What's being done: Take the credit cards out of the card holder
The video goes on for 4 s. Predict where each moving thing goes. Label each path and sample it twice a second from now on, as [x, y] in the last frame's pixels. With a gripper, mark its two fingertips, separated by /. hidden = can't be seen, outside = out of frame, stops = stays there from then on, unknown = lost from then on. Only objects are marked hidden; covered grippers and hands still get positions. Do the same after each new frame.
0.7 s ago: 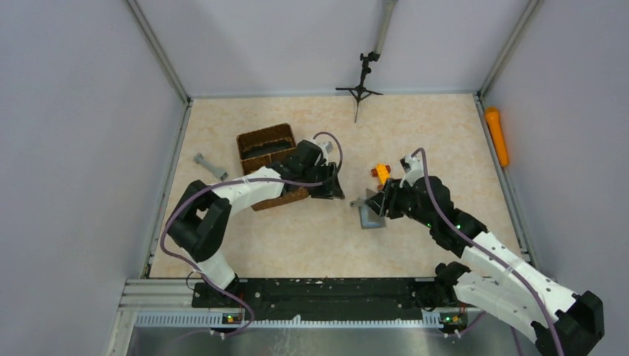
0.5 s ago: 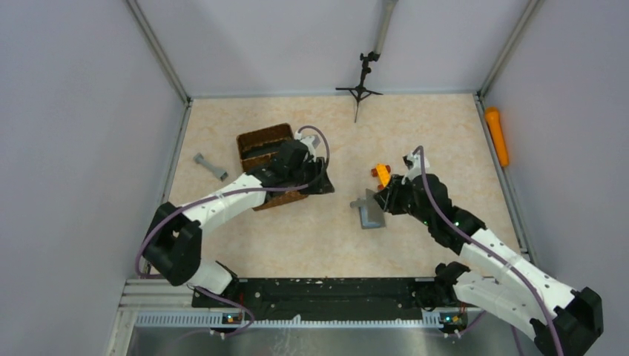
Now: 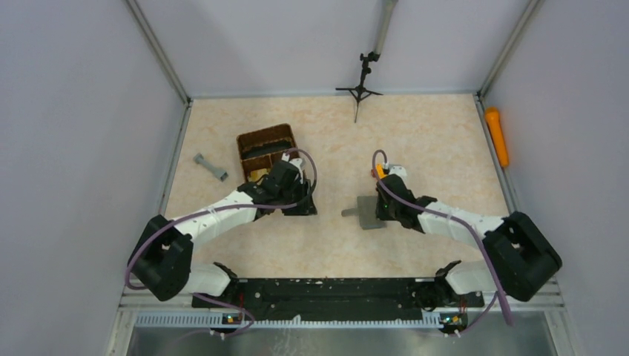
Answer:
brown wicker basket: [270, 163] [270, 158] [269, 143] stops
robot's left gripper: [306, 212]/[316, 212] [290, 210]/[299, 208] [284, 184]/[293, 181] [249, 171]/[275, 165] [215, 186]/[243, 179] [206, 183]/[231, 173] [209, 176]/[235, 169] stops
robot's right gripper: [378, 210]/[378, 210] [375, 199]/[375, 199] [368, 197]/[368, 197] [397, 166]/[400, 166] [408, 168]/[437, 174] [422, 178]/[450, 181] [429, 175]/[456, 181] [429, 168]/[457, 174] [415, 171]/[442, 170]

